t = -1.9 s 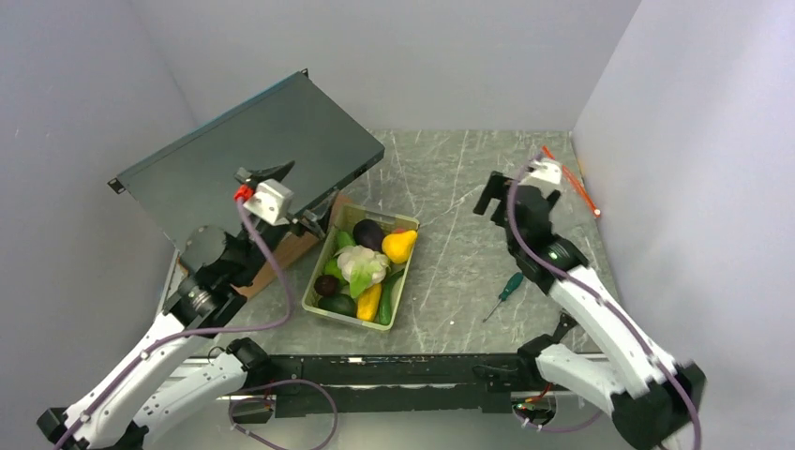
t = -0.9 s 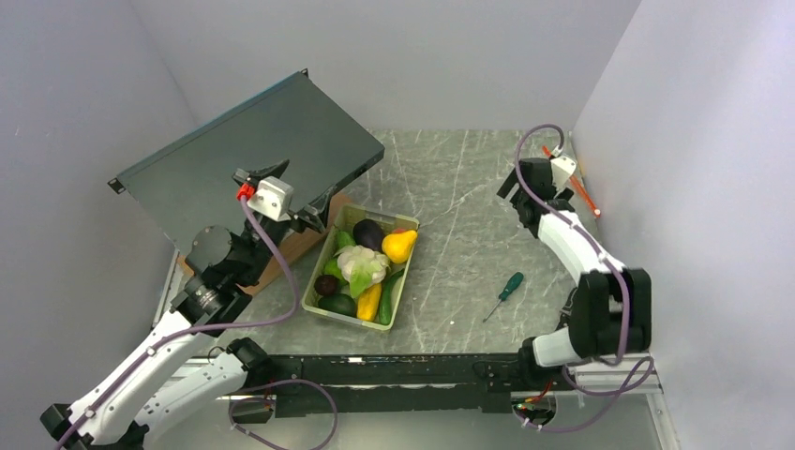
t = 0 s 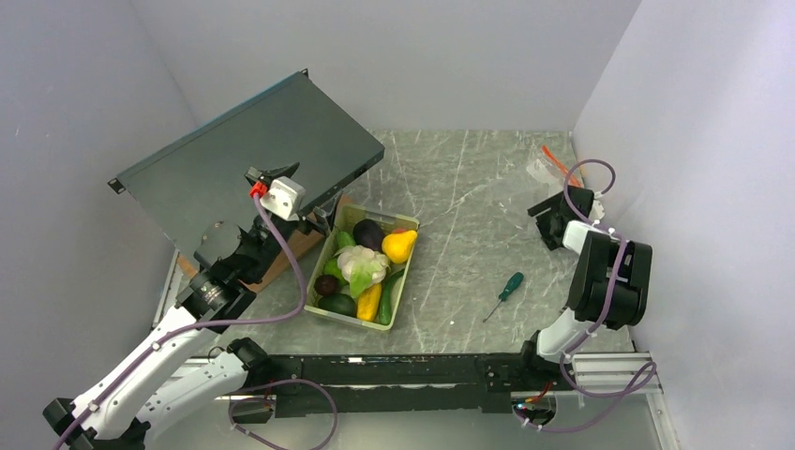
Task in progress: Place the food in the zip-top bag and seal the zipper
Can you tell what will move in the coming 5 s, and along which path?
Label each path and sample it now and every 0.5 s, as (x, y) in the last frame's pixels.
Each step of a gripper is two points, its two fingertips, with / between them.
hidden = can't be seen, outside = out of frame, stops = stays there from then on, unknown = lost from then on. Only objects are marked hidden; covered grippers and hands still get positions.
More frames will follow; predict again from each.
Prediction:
clear zip-top bag with orange zipper: (539, 204) (527, 209) (483, 228) (474, 231) (475, 216) (476, 214) (476, 214) (475, 214) (470, 216) (471, 213) (485, 205)
robot's left gripper: (301, 163)/(341, 188) (303, 164)/(343, 188) (305, 164)/(345, 189) (308, 165)/(348, 190) (309, 166)/(348, 191) (312, 167)/(350, 193) (314, 168)/(352, 194) (321, 168)/(358, 195) (323, 168)/(359, 195) (324, 168)/(360, 195) (340, 173)/(373, 202)
robot's right gripper: (531, 214)/(543, 235) (513, 216)/(513, 216) (479, 248)/(480, 249) (471, 240)/(487, 247) (497, 201)/(520, 217) (502, 186)/(522, 200) (493, 170)/(511, 178) (488, 176)/(502, 181) (488, 185)/(489, 186) (488, 187)/(488, 187) (512, 168)/(512, 168)

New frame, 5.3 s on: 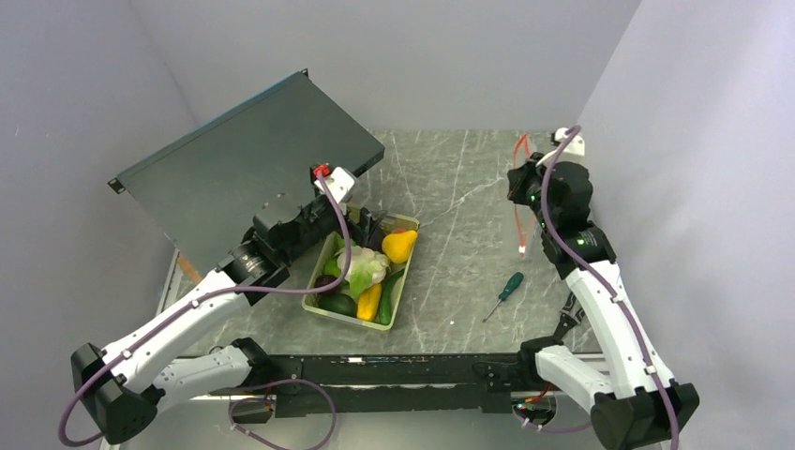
clear zip-top bag with orange zipper: (497, 199) (486, 237) (472, 233) (451, 232) (444, 233) (440, 234) (437, 235) (436, 236) (434, 238) (433, 240) (429, 244)
robot's left gripper: (356, 183)/(386, 211) (385, 203)/(409, 222) (388, 210)/(409, 220) (386, 208)/(405, 217) (387, 207)/(398, 213) (381, 201)/(389, 204) (384, 205)/(393, 208) (390, 208)/(395, 210) (394, 213)/(399, 215) (397, 211)/(397, 211) (396, 209)/(396, 209)
robot's right gripper: (512, 172)/(512, 172) (448, 245)/(448, 245) (431, 232)/(432, 232) (408, 224)/(408, 224) (403, 229)/(403, 228) (402, 225)/(402, 225) (398, 228)/(398, 227) (397, 227)/(397, 227) (395, 227)/(396, 227) (392, 237)/(409, 230) (407, 239)/(422, 236)

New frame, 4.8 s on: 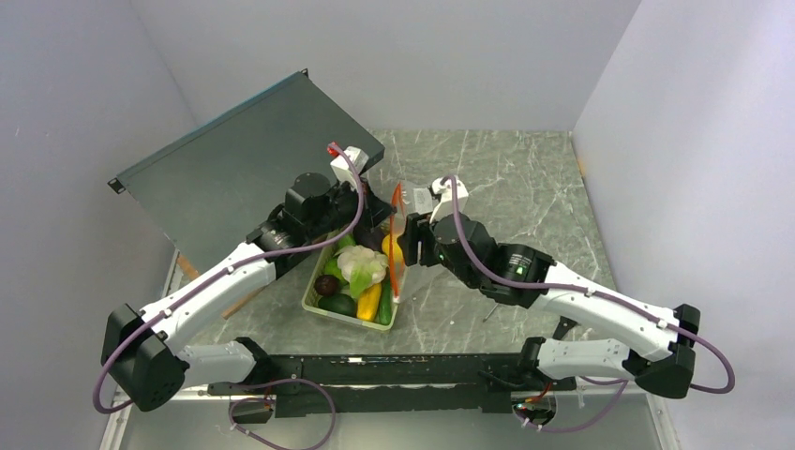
clear zip-top bag with orange zipper: (430, 244) (427, 244) (425, 243) (424, 241) (426, 239) (428, 235) (424, 232) stops
robot's right gripper: (399, 238)/(424, 232) (401, 245)/(412, 242) (402, 234)/(408, 233) (397, 231)/(404, 230) (404, 228)/(404, 228) (408, 219)/(408, 219) (407, 228)/(420, 228) (402, 224)/(417, 224) (404, 220)/(405, 220) (385, 224)/(427, 217) (393, 226)/(423, 224)

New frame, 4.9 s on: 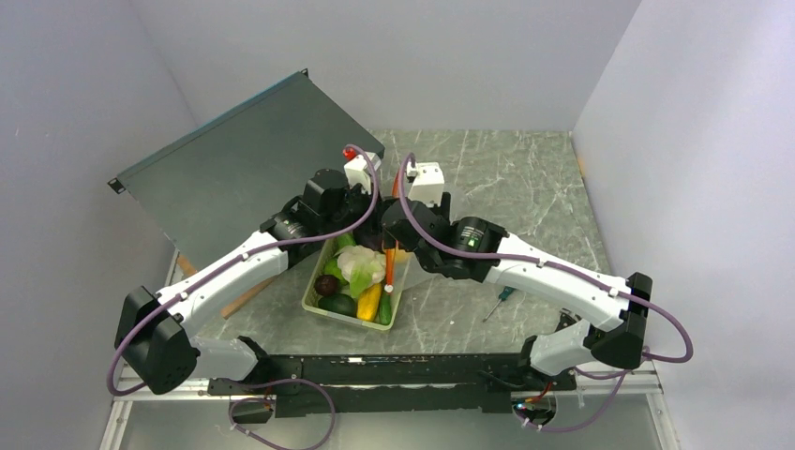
clear zip-top bag with orange zipper: (419, 234) (416, 232) (416, 232) (422, 229) (442, 233) (472, 241) (474, 255) stops
robot's left gripper: (398, 220)/(398, 220) (398, 219)/(398, 219) (397, 218)/(397, 218) (397, 217)/(397, 217) (401, 223)/(406, 225) (399, 221)/(425, 238) (371, 259)/(403, 276) (374, 251)/(409, 268) (382, 239)/(414, 256) (383, 236)/(412, 251) (388, 240)/(407, 250)
robot's right gripper: (391, 226)/(424, 223) (394, 228)/(418, 226) (394, 226)/(408, 225) (409, 224)/(411, 224) (445, 225)/(445, 225) (465, 236)/(466, 236) (459, 254)/(459, 254) (447, 249)/(447, 249) (456, 242)/(456, 241) stops

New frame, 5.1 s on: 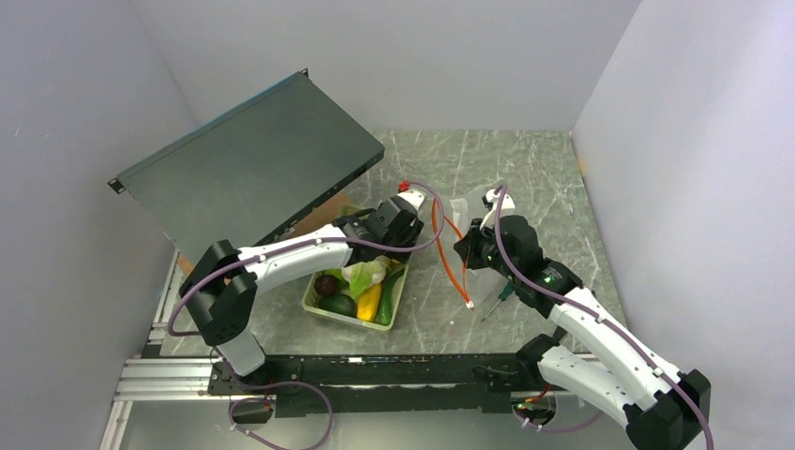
clear zip-top bag with orange zipper: (479, 254) (476, 255) (470, 254) (466, 254) (463, 254) (463, 248) (460, 246) (451, 245) (452, 243) (456, 243) (459, 242)
yellow pear: (399, 245) (405, 226) (439, 240) (434, 246) (428, 250) (427, 246) (439, 257) (450, 261) stops
robot's left gripper: (388, 239)/(407, 249) (390, 224)/(410, 235) (428, 232)/(441, 246) (424, 240)/(439, 252) (415, 246)/(432, 256) (414, 247)/(434, 249) (413, 251)/(440, 253) (409, 244)/(438, 252) (374, 250)/(404, 262) (365, 290)/(385, 296) (362, 300)/(378, 305)
robot's right gripper: (456, 245)/(457, 245) (452, 248)/(452, 248) (442, 246)/(442, 246) (447, 244)/(447, 244) (448, 241)/(448, 241) (450, 233)/(450, 233) (448, 231)/(448, 231) (452, 231)/(452, 231) (458, 232)/(459, 232) (464, 234)/(464, 234) (466, 234)/(466, 234)

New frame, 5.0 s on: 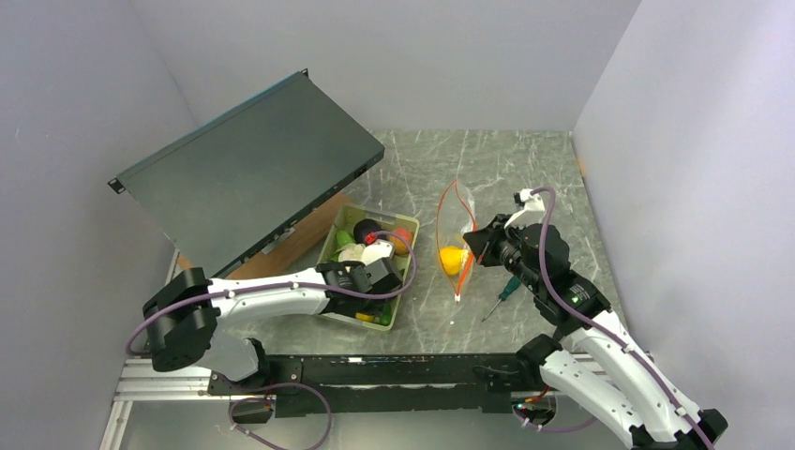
clear zip-top bag with orange zipper: (460, 242) (460, 242) (460, 242) (459, 243) (459, 244) (458, 245) (454, 249) (449, 250) stops
long yellow squash: (369, 300) (370, 299) hidden hidden hidden (411, 262) (440, 246) (433, 244) (433, 239) (440, 254) (447, 265)
white cauliflower with green leaves: (360, 265) (360, 262) (361, 259) (363, 263) (366, 269) (368, 275) stops
robot's left gripper: (362, 300)/(378, 305) (360, 298)/(382, 304) (362, 297)/(379, 303) (365, 298)/(377, 302) (378, 290)/(390, 294) (403, 266)/(412, 272) (431, 252)/(441, 253) (428, 252)/(437, 248) (426, 242)/(435, 237) (420, 236)/(446, 223) (403, 234)/(426, 238)
robot's right gripper: (466, 234)/(466, 234) (466, 235)/(466, 235) (466, 235)/(466, 235) (466, 235)/(466, 235) (465, 236)/(465, 236) (458, 239)/(459, 239) (455, 239)/(455, 239) (452, 237)/(452, 237) (447, 241)/(447, 241) (452, 239)/(453, 239) (459, 238)/(460, 238)

